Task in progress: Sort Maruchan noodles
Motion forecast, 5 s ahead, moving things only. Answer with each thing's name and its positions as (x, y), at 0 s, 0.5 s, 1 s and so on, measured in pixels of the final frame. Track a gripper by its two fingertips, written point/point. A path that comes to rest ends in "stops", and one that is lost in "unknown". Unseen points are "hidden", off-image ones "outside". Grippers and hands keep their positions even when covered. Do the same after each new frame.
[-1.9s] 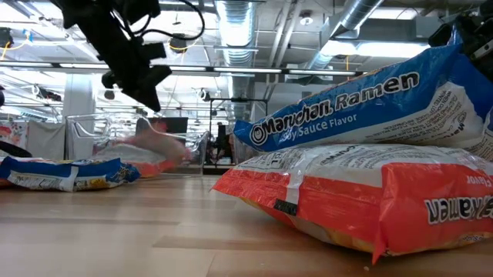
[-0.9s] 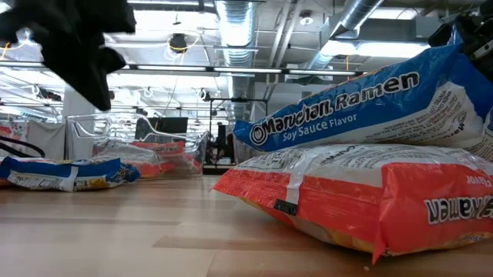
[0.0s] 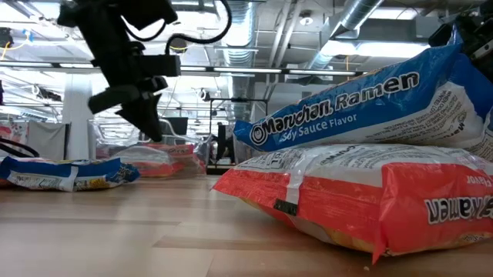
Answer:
robot's left gripper: (162, 140)/(162, 140) (179, 119)/(179, 119) (188, 56)/(188, 56) (173, 43)/(173, 43) (171, 36)/(171, 36) (171, 37)/(171, 37) (172, 43)/(172, 43) stops
robot's right gripper: (397, 92)/(394, 94) (396, 92)/(394, 94) (396, 92)/(394, 94) (396, 89)/(393, 92) (393, 6)/(391, 10) (334, 73)/(336, 74) (374, 144)/(389, 143) (379, 174)/(398, 169) (378, 188)/(393, 182) (405, 175)/(405, 175) (384, 112)/(384, 112)

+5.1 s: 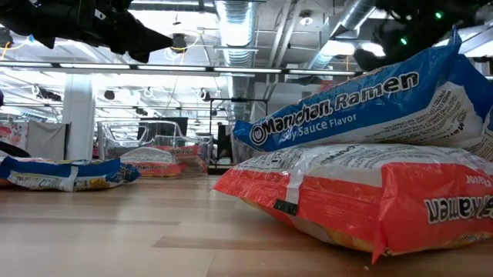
orange ramen packet: (344, 95) (272, 89) (229, 85) hidden hidden hidden hidden hidden hidden hidden hidden
orange ramen packet: (17, 172) (17, 172) (17, 172) (17, 172) (17, 172) (17, 172) (17, 172) (17, 172) (17, 172) (35, 171) (52, 169)
robot's left gripper: (173, 42)/(173, 42) (178, 41)/(178, 41) (178, 45)/(178, 45) (178, 44)/(178, 44) (178, 47)/(178, 47) (174, 51)/(174, 51) (159, 34)/(153, 25) (45, 81)/(13, 53) outside outside (2, 174)/(2, 174)
robot's right gripper: (364, 98)/(364, 98) (280, 85)/(280, 85) (271, 112)/(271, 112) (289, 125)/(292, 125) (280, 114)/(293, 114) (291, 109)/(301, 108) (281, 95)/(288, 96) stops

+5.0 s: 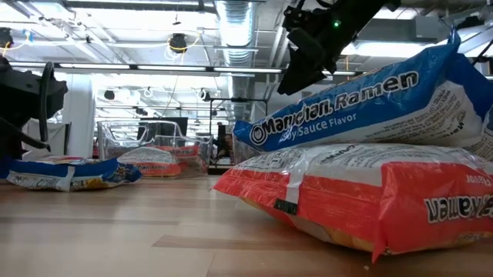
orange ramen packet: (52, 169) (59, 102) (138, 58) (229, 80) (264, 103) (271, 113) (274, 120) (260, 145) hidden hidden hidden
blue ramen packet: (69, 175) (88, 175) stops
robot's left gripper: (2, 174)/(2, 174) (62, 62)/(62, 62) (146, 32)/(146, 32) (230, 54)/(230, 54) (263, 96)/(263, 96) (251, 64)/(254, 59) (200, 32)/(196, 18) (171, 18)/(163, 4) (171, 24)/(164, 10) (171, 25)/(164, 11) (169, 34)/(158, 19)
robot's right gripper: (279, 96)/(287, 97) (278, 95)/(287, 96) (276, 93)/(285, 95) (275, 92)/(283, 93) (275, 92)/(283, 93) (275, 91)/(283, 92) (280, 99)/(287, 100) (279, 125)/(280, 125) (279, 91)/(281, 91) (282, 89)/(284, 88) (240, 58)/(243, 64)

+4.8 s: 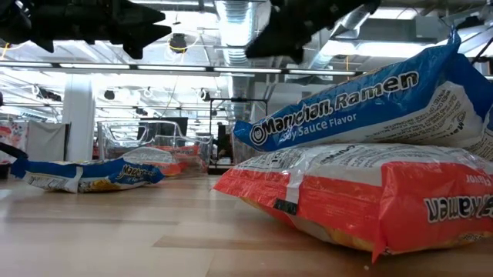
blue ramen packet: (88, 175) (88, 175) (88, 175) (113, 175) (143, 173) (131, 122) (215, 33) (304, 43) hidden hidden hidden
robot's left gripper: (172, 30)/(166, 17) (153, 68)/(135, 52) (105, 128)/(71, 126) (88, 175)/(51, 188) (108, 185)/(102, 192) (112, 93)/(112, 93) (180, 8)/(180, 8) (266, 25)/(266, 25) (346, 64)/(346, 64) (294, 80)/(289, 77) (217, 25)/(210, 17)
robot's right gripper: (245, 55)/(247, 59) (249, 73)/(253, 78) (257, 85)/(261, 88) (258, 86)/(262, 89) (258, 86)/(262, 89) (257, 84)/(261, 88) (284, 18)/(287, 25) (297, 5)/(301, 11) (297, 21)/(301, 24) (305, 34)/(310, 36) (319, 68)/(327, 67)

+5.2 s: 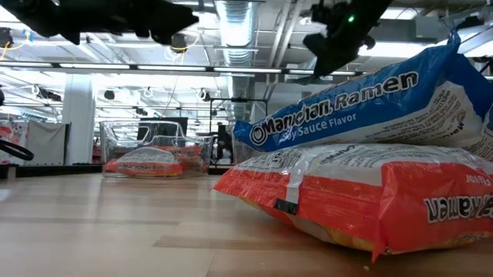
robot's left gripper: (200, 20)/(194, 12) (196, 26)/(190, 20) (195, 31)/(189, 25) stops
robot's right gripper: (315, 82)/(323, 80) (341, 140)/(350, 138) (346, 156)/(356, 159) (351, 167)/(361, 171) (347, 179)/(358, 183) (350, 175)/(351, 175) (352, 119)/(352, 119) (353, 65)/(353, 65) (381, 35)/(381, 35) (374, 63)/(373, 67) (340, 26)/(338, 39)

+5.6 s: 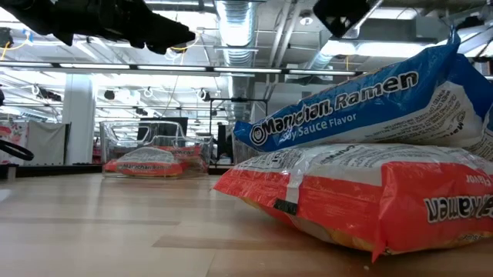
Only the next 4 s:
blue ramen packet: (385, 106) (385, 106) (385, 106) (338, 113) (252, 132) (212, 155) stops
orange ramen packet: (371, 197) (371, 197) (371, 197) (315, 195) (224, 192) (211, 190) stops
robot's left gripper: (195, 37)/(190, 31) (195, 37)/(190, 32) (196, 34)/(191, 30) (196, 34)/(191, 29) (196, 34)/(191, 29) (193, 42)/(186, 37) (188, 19)/(174, 6) (164, 92)/(141, 101) (162, 142)/(122, 169)
robot's right gripper: outside/(322, 11) (380, 70)/(350, 89) (435, 83)/(432, 86) (455, 111)/(455, 111) (283, 141)/(283, 142) (275, 107)/(275, 107) (320, 65)/(319, 65) (308, 49)/(307, 50) (299, 64)/(298, 64)

